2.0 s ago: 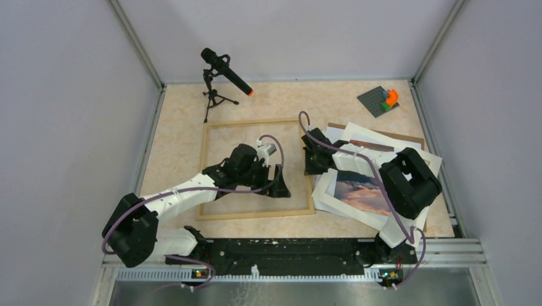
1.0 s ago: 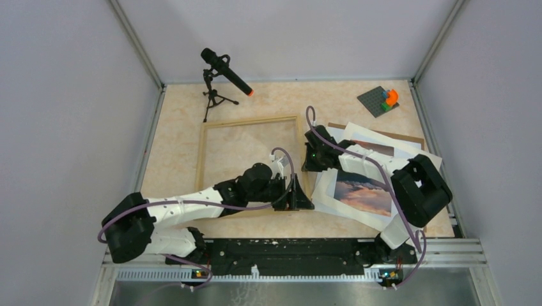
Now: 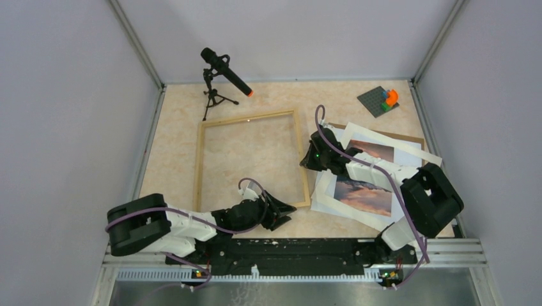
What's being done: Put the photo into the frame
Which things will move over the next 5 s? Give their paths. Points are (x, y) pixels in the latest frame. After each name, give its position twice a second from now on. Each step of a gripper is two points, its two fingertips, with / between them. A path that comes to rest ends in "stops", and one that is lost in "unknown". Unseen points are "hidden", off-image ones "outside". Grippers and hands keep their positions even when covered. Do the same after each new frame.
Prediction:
robot's left gripper: (291, 217)/(295, 208) (294, 213)/(301, 203) (287, 205)/(300, 203) (277, 133)/(294, 134) (283, 139)/(296, 139) (291, 147)/(303, 149) (289, 149)/(299, 151) (291, 149)/(296, 150) (289, 139)/(294, 140) stops
robot's right gripper: (303, 163)/(304, 163) (303, 163)/(303, 163) (303, 162)/(304, 162) (301, 160)/(301, 160) (305, 164)/(307, 164) (316, 176)/(320, 176) (314, 173)/(318, 174) (310, 168)/(319, 171) (295, 161)/(305, 167) (300, 164)/(308, 170) (293, 184)/(304, 188)

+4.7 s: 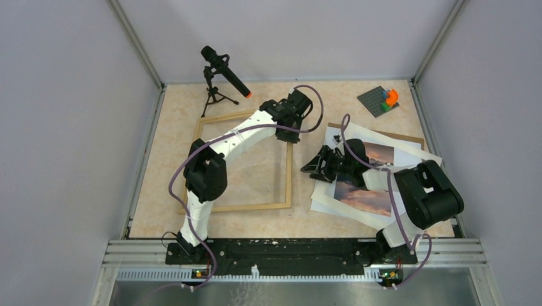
clear plastic sheet: (240, 163) (240, 163) (241, 162) (241, 162) (241, 161) (241, 161) (243, 161) (248, 159) (261, 156) (310, 147) (361, 138)
robot's left gripper: (288, 141)/(293, 142) (289, 140)/(294, 141) (288, 139)/(293, 140) (289, 138)/(294, 139) (289, 137)/(293, 138) (288, 137)/(293, 138) (288, 136)/(293, 137) (288, 136)/(293, 137) (286, 135)/(291, 136) (288, 137)/(292, 137) (297, 155)/(301, 156)
robot's right gripper: (302, 168)/(309, 174) (299, 190)/(309, 194) (290, 209)/(297, 218) (269, 202)/(273, 213) (268, 194)/(270, 203) (271, 195)/(274, 205) (278, 190)/(280, 197) (287, 184)/(288, 186) (303, 183)/(303, 183) (332, 168)/(332, 168) (391, 140)/(391, 140)

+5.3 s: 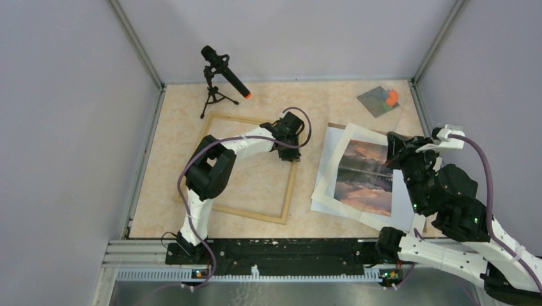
wooden picture frame: (243, 166) (251, 180) stops
clear plastic sheet: (362, 138) (357, 140) (332, 139) (312, 133) (293, 128) (278, 128) (289, 151) (284, 161) (280, 169) (283, 167) (287, 163)
robot's left gripper: (295, 160)/(299, 160) (297, 158)/(305, 156) (290, 144)/(309, 144) (235, 165)/(254, 157) (227, 144)/(247, 139) (213, 127)/(234, 125) (256, 170)/(270, 165) (261, 181)/(273, 174) (261, 181)/(275, 175) (229, 139)/(242, 134) (227, 150)/(239, 142)
robot's right gripper: (392, 131)/(392, 131) (385, 129)/(385, 129) (365, 115)/(365, 115) (363, 82)/(363, 82) (307, 78)/(307, 78) (306, 80)/(306, 80) (330, 141)/(330, 141) (320, 147)/(325, 151) (319, 163)/(320, 164) (322, 152)/(322, 152) (319, 149)/(319, 149)

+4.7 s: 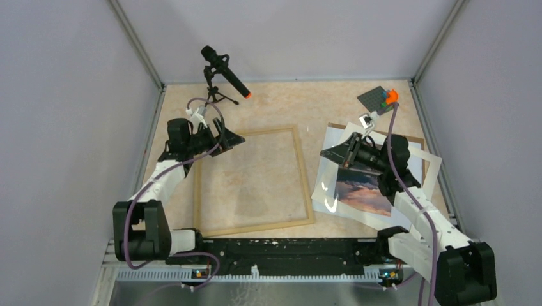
clear plastic sheet: (286, 166) (287, 161) (289, 157) (290, 153) (291, 150) (278, 150) (263, 153) (254, 155) (250, 158) (252, 172) (256, 177)
robot's left gripper: (233, 145)/(244, 139) (225, 148)/(238, 140) (239, 152)/(245, 145) (224, 151)/(236, 140) (186, 180)/(197, 162) (199, 174)/(208, 157) (204, 175)/(211, 160) (193, 179)/(200, 162) (183, 181)/(191, 162) (185, 181)/(193, 163) (189, 178)/(197, 161)
robot's right gripper: (321, 151)/(321, 151) (317, 147)/(317, 147) (318, 135)/(318, 135) (319, 133)/(319, 133) (311, 128)/(311, 128) (297, 125)/(297, 125) (283, 122)/(283, 122) (262, 126)/(262, 126) (255, 123)/(255, 123) (270, 159)/(270, 159) (286, 165)/(286, 165)

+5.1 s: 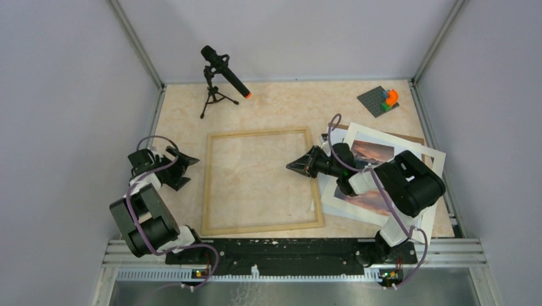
robot's left gripper: (190, 177)/(198, 160) (196, 177)/(203, 160) (198, 176)/(205, 159) (200, 175)/(208, 158) (201, 174)/(209, 158) stops
robot's right gripper: (287, 164)/(287, 164) (290, 167)/(290, 167) (293, 166)/(293, 166) (295, 165)/(295, 165) (295, 160)/(295, 160) (294, 158)/(294, 158) (294, 155)/(294, 155) (296, 154)/(296, 154) (296, 155)/(296, 155) (294, 159)/(297, 161) (290, 165)/(294, 168)

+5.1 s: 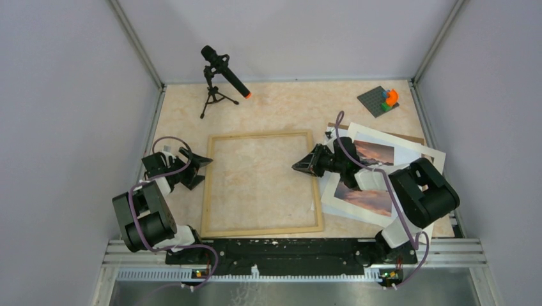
clear plastic sheet: (262, 183) (261, 181) (260, 179) (254, 168) (250, 170) (246, 174) (254, 179) (258, 181) stops
robot's left gripper: (205, 176)/(212, 160) (205, 176)/(212, 160) (205, 176)/(212, 160) (192, 167)/(202, 151) (175, 156)/(188, 139) (174, 157)/(188, 141) (185, 163)/(199, 148) stops
robot's right gripper: (293, 165)/(294, 166) (291, 159)/(291, 159) (289, 155)/(289, 155) (275, 135)/(275, 135) (237, 119)/(237, 119) (256, 148)/(256, 148) (281, 163)/(281, 163) (283, 165)/(283, 165) (285, 168)/(285, 168) stops

